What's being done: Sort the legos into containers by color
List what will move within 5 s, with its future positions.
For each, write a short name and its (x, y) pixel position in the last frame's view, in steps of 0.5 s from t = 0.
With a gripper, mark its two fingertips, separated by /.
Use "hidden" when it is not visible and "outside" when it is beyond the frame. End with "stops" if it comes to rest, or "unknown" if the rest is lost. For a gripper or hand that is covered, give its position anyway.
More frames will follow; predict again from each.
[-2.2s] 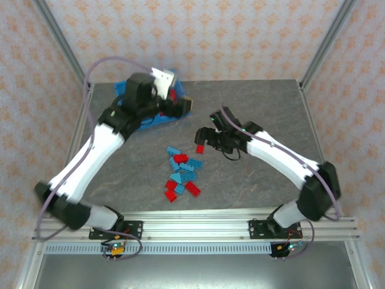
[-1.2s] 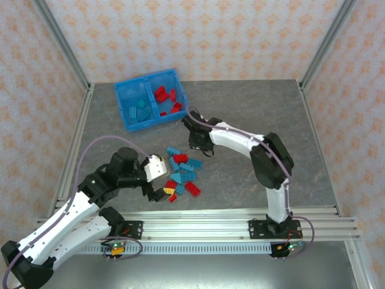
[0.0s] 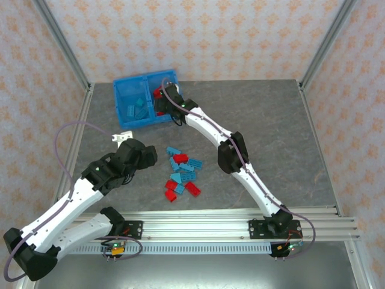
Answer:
narrow blue brick: (173, 151) (173, 151) (173, 151) (172, 151) (171, 151) hidden hidden (138, 105) stops
robot's left gripper: (127, 156)/(150, 150) (144, 151)/(165, 144) (165, 153)/(181, 144) (169, 154)/(175, 149) (158, 133)/(161, 131) (126, 96)/(130, 94) (128, 102)/(135, 99) (132, 97)/(142, 92) (158, 166)/(167, 164) (164, 179)/(180, 177) (163, 177)/(177, 177)
robot's right gripper: (157, 105)/(168, 106) (167, 100)/(182, 99) (209, 152)/(226, 151) (210, 160)/(227, 159) (206, 165)/(224, 165) (205, 165)/(222, 166) (208, 162)/(225, 164) (194, 161)/(213, 162) (191, 160)/(209, 161) (192, 159)/(211, 160) (196, 161)/(214, 162)

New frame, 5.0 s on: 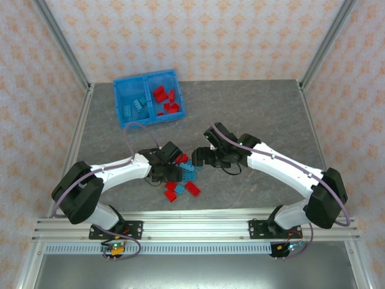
robot's left gripper: (163, 177)/(177, 177) (165, 178)/(173, 178) (153, 129)/(160, 128) (135, 95)/(140, 93) (127, 94)/(137, 89) (145, 105)/(157, 99) (165, 156)/(177, 151) (167, 164)/(174, 161) (151, 146)/(155, 144) (126, 98)/(131, 97) (128, 99)/(135, 98)
robot's right gripper: (196, 161)/(214, 162) (197, 162)/(215, 162) (201, 166)/(219, 166) (207, 161)/(225, 163) (208, 161)/(226, 163) (208, 158)/(227, 160) (208, 155)/(228, 157) (209, 157)/(229, 159) (205, 158)/(225, 160) (201, 159)/(220, 160) (204, 156)/(222, 158)

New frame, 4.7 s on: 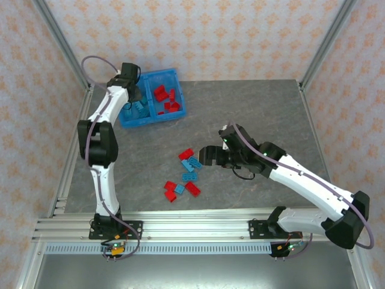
narrow blue brick: (187, 166) (187, 166) (187, 166) (187, 166) hidden hidden hidden hidden hidden (128, 110) (128, 110)
robot's left gripper: (126, 98)/(131, 97) (128, 100)/(136, 98) (140, 104)/(148, 100) (171, 163)/(181, 161) (178, 170)/(192, 166) (177, 172)/(188, 169) (170, 163)/(176, 161) (125, 103)/(132, 101) (126, 90)/(132, 88) (126, 93)/(134, 89) (149, 105)/(158, 99)
robot's right gripper: (202, 157)/(221, 159) (204, 156)/(223, 158) (204, 154)/(223, 157) (210, 153)/(230, 156) (215, 153)/(235, 157) (216, 154)/(235, 158) (208, 168)/(227, 168) (205, 171)/(224, 172) (209, 169)/(228, 169) (210, 168)/(229, 169) (206, 163)/(226, 163)

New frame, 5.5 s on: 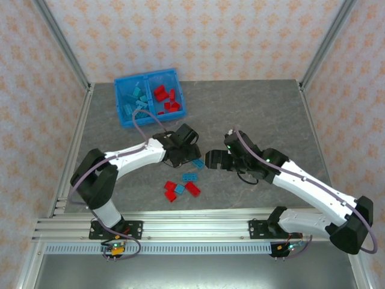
wide blue brick: (197, 162) (192, 163) (186, 164) hidden hidden (129, 102) stops
robot's left gripper: (182, 160)/(196, 155) (189, 164)/(199, 160) (184, 162)/(190, 159) (139, 108)/(144, 105) (126, 94)/(132, 92) (124, 95)/(133, 90) (123, 99)/(142, 100) (146, 160)/(155, 184) (152, 169)/(155, 194) (154, 175)/(154, 202) (143, 158)/(158, 177)
robot's right gripper: (209, 159)/(229, 160) (216, 159)/(236, 161) (210, 165)/(230, 167) (200, 170)/(219, 170) (201, 169)/(220, 169) (201, 166)/(221, 166) (183, 153)/(204, 153) (174, 157)/(193, 152) (178, 158)/(192, 154) (181, 153)/(192, 151) (161, 107)/(172, 106)

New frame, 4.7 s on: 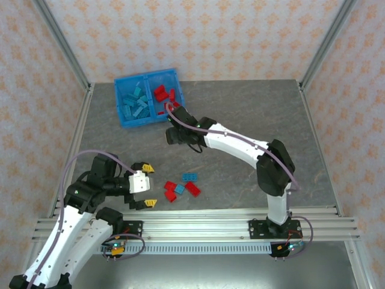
robot's left gripper: (154, 173)/(156, 199) (140, 159)/(157, 174) (139, 158)/(157, 173) (139, 153)/(159, 154) (157, 179)/(178, 181) (158, 195)/(176, 198) (162, 196)/(171, 197) (160, 151)/(169, 150) (159, 94)/(168, 94) (160, 98)/(172, 98) (160, 122)/(177, 120)
robot's right gripper: (172, 136)/(183, 134) (162, 102)/(173, 101) (157, 102)/(172, 100) (165, 101)/(183, 97) (200, 151)/(219, 147) (204, 157)/(224, 153) (204, 170)/(222, 166) (204, 163)/(222, 159) (210, 152)/(229, 150) (220, 151)/(239, 151) (212, 148)/(232, 148)

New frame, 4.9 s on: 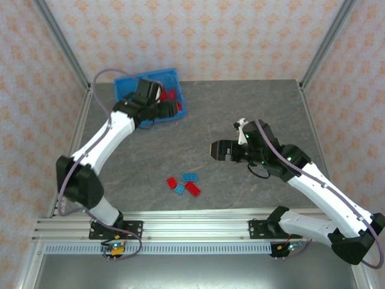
square red brick: (172, 182) (172, 182) (172, 182) hidden hidden hidden hidden hidden (173, 95) stops
robot's left gripper: (157, 111)/(173, 108) (153, 174)/(169, 169) (162, 184)/(178, 179) (163, 184)/(171, 183) (158, 147)/(164, 146) (161, 87)/(167, 86) (161, 78)/(170, 76) (161, 83)/(173, 79) (171, 137)/(189, 136) (180, 174)/(200, 174) (181, 178)/(194, 178)
robot's right gripper: (213, 148)/(233, 149) (205, 155)/(224, 153) (205, 169)/(223, 164) (206, 168)/(225, 164) (206, 170)/(224, 166) (212, 163)/(231, 160) (216, 162)/(235, 160) (214, 159)/(234, 158) (208, 156)/(227, 154) (210, 161)/(230, 159) (211, 166)/(230, 164)

